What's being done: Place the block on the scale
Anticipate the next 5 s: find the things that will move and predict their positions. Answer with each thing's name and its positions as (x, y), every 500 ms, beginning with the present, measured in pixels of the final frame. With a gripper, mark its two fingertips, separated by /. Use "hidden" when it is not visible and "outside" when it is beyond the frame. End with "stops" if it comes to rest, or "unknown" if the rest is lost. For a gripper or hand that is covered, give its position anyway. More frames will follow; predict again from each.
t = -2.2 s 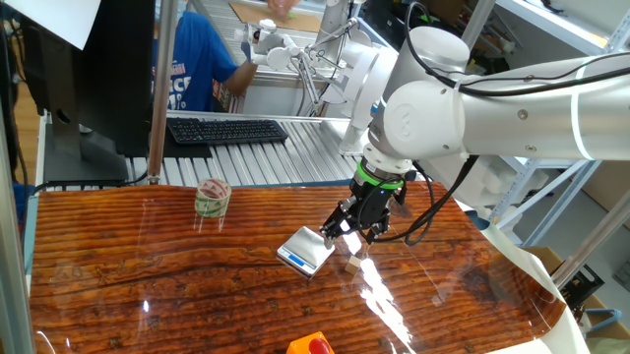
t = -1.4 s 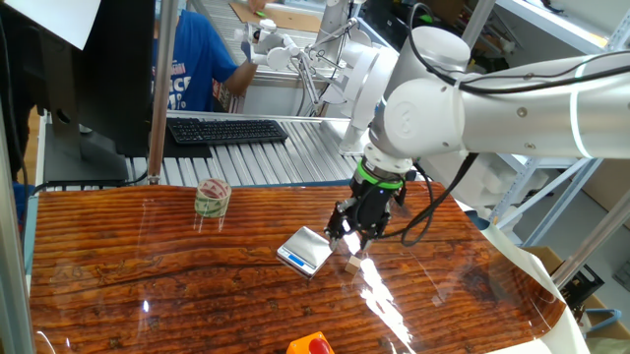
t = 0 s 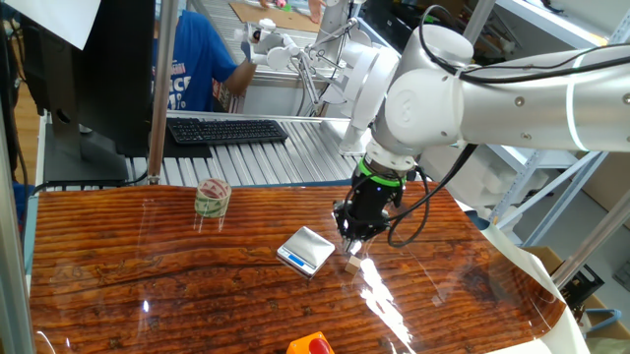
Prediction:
gripper: (344, 251)/(344, 251) (343, 242)/(343, 242) (349, 239)/(349, 239) (361, 239)/(361, 239) (359, 244)/(359, 244) (358, 253)/(358, 253) (358, 251)/(358, 251) (358, 253)/(358, 253) (355, 257)/(355, 257) stops

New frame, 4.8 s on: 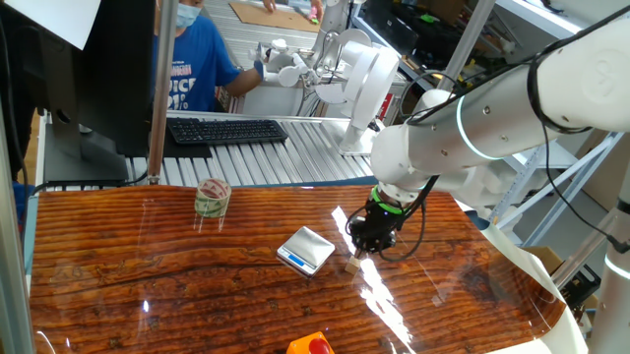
small wooden block: (353, 265) (353, 265) (353, 265) (353, 265) (353, 265) (354, 265) (354, 265) (354, 265) (354, 265) (355, 261) (348, 252)

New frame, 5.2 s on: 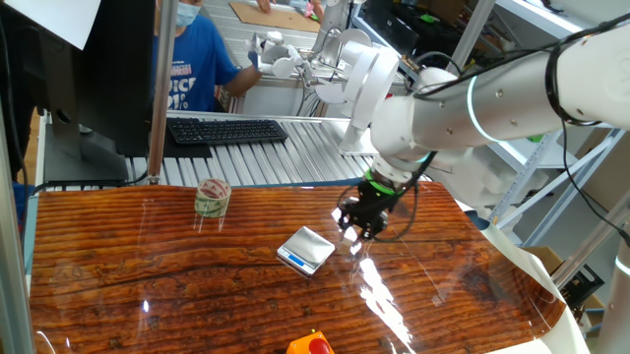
small wooden block: (344, 248) (335, 237) (327, 235) (319, 233) (318, 234) (318, 234) (317, 234) (318, 234) (318, 234) (314, 231) (308, 232)
gripper: (341, 242)/(350, 246) (327, 233)/(336, 238) (318, 230)/(327, 235) (313, 227)/(322, 233) (313, 230)/(322, 235) (313, 229)/(322, 235) (313, 229)/(322, 235) (313, 229)/(322, 235) (313, 230)/(322, 235) (311, 227)/(320, 233) (305, 224)/(312, 230)

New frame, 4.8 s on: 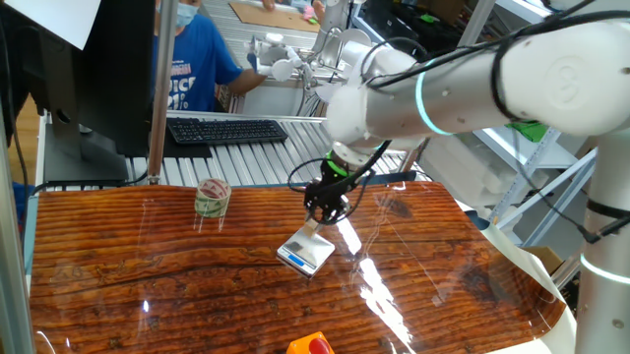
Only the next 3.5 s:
gripper: (308, 223)/(316, 229) (304, 229)/(311, 236) (303, 230)/(310, 236) (303, 227)/(310, 234) (298, 221)/(311, 234) (295, 215)/(317, 235) (297, 212)/(318, 227) (298, 211)/(308, 216)

